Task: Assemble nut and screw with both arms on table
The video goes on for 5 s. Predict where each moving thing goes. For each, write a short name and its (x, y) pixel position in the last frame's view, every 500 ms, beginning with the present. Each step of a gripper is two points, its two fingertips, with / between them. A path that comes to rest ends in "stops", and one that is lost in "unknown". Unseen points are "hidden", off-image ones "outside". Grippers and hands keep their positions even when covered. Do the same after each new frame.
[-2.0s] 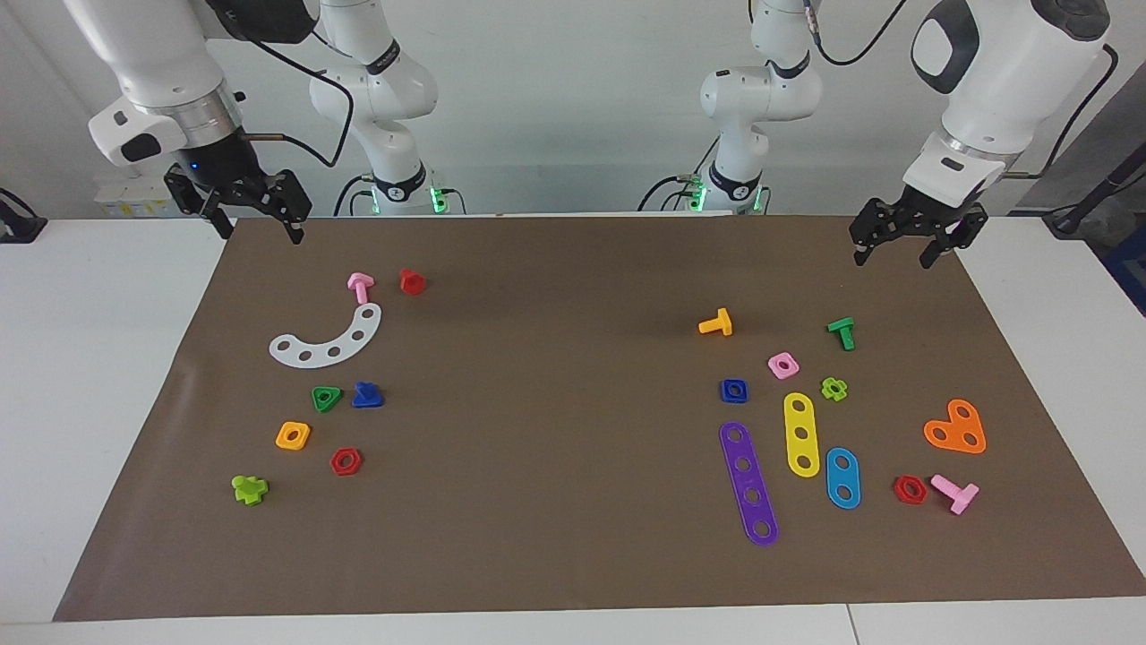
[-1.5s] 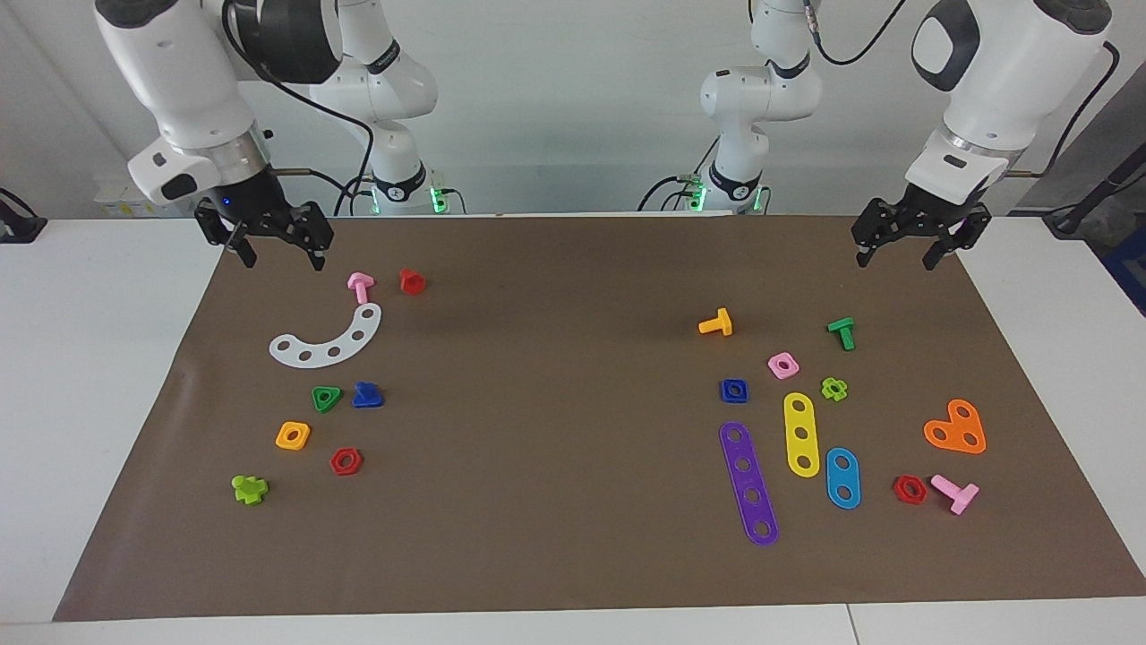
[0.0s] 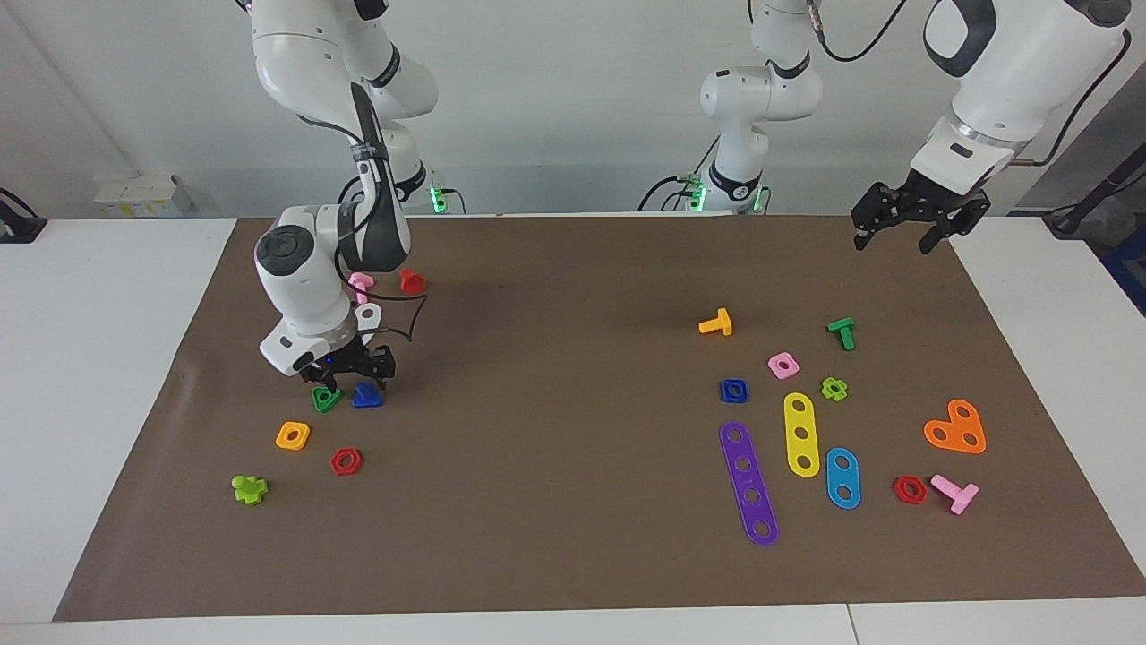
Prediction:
blue triangular-head screw: (367, 396) (364, 397) (362, 397) (390, 387) (498, 363) (566, 371) (580, 383) stops
robot's left gripper: (864, 244)/(925, 247) (864, 244)/(925, 247) (865, 244)/(925, 247) (865, 244)/(925, 247) (865, 244)/(925, 247) (865, 244)/(925, 247) (865, 244)/(925, 247) (859, 244)/(920, 247) (830, 248)/(892, 255) (788, 304)/(847, 310) (766, 360)/(818, 362)
robot's right gripper: (338, 392)/(379, 389) (350, 393)/(370, 392) (355, 393)/(366, 393) (363, 382)/(375, 381) (504, 356)/(515, 357) (565, 366)/(575, 367) (579, 378)/(589, 379) (564, 372)/(606, 375) (460, 344)/(515, 351) (323, 289)/(382, 297) (238, 253)/(299, 258)

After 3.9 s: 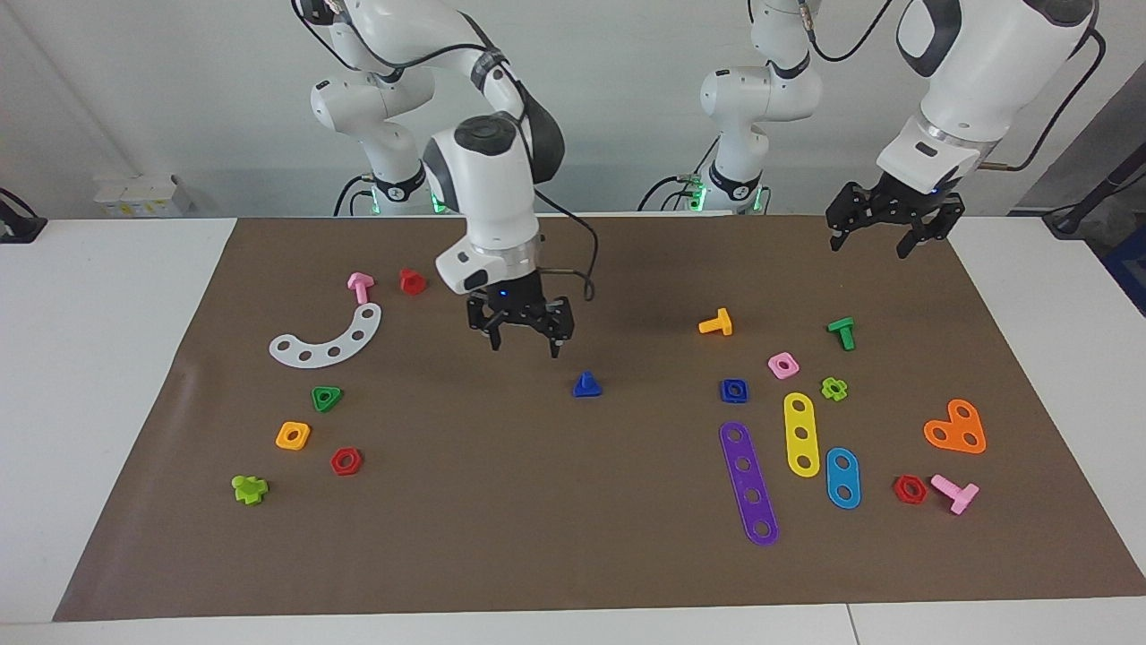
robot's left gripper: (840, 245)/(902, 251) (799, 282)/(859, 289) (769, 352)/(823, 355) (740, 392)/(789, 392) (729, 399)/(772, 399) (726, 393)/(765, 393) (711, 390)/(749, 391) (717, 391)/(752, 391) (720, 392)/(751, 392) stops
robot's right gripper: (500, 348)/(554, 355) (352, 301)/(411, 309) (255, 260)/(316, 266) (217, 239)/(281, 243) (217, 238)/(283, 243) (221, 221)/(289, 225) stops

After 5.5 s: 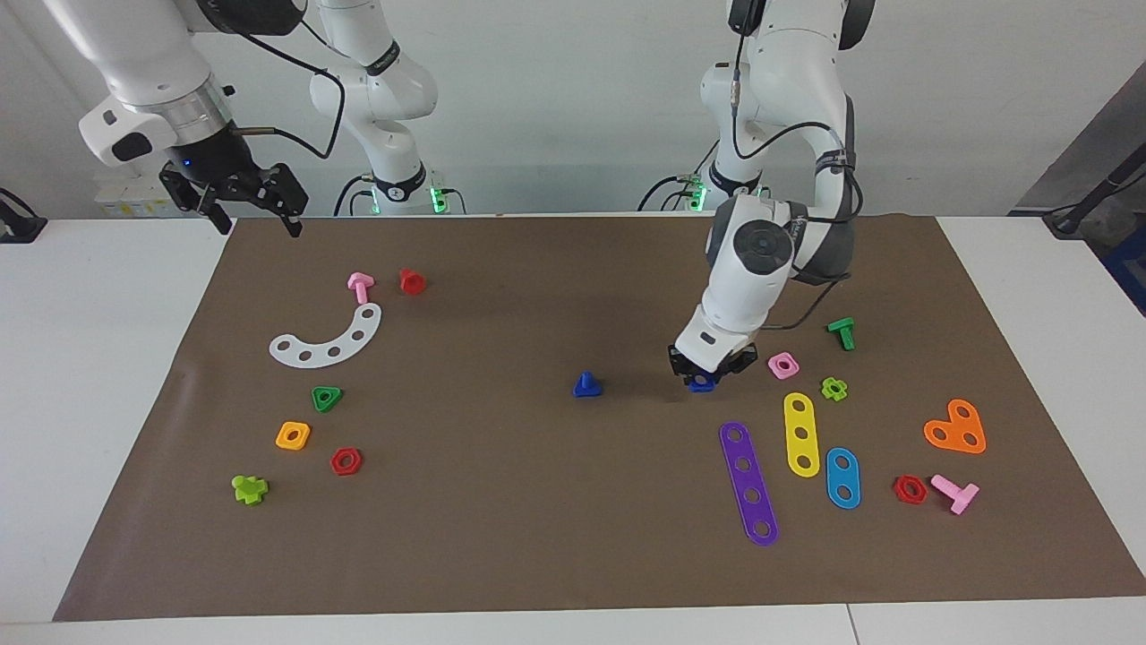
blue square nut: (700, 380) (627, 373) (603, 376) (591, 368) (589, 367) (588, 369) (587, 373) (587, 377) stops
robot's left gripper: (690, 381)/(715, 380) (615, 375)/(640, 371) (590, 380)/(615, 376) (576, 372)/(600, 369) (577, 373)/(601, 370) (576, 374)/(600, 371) (575, 377)/(599, 374) (574, 380)/(599, 376) (575, 382)/(599, 378) (571, 383)/(603, 378) (575, 382)/(611, 376)

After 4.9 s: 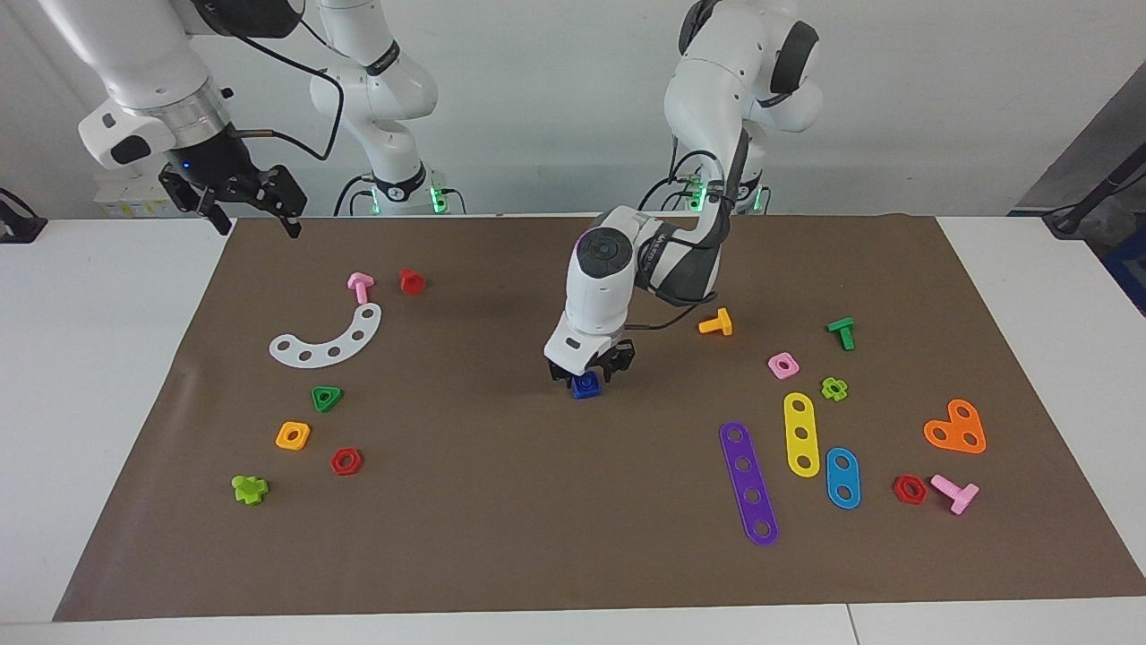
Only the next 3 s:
robot's left gripper: (571, 382)/(607, 377) (639, 383)/(677, 376) (772, 334)/(814, 333) (845, 288)/(889, 291) (867, 261)/(914, 265) (865, 252)/(926, 253) (863, 251)/(923, 250)

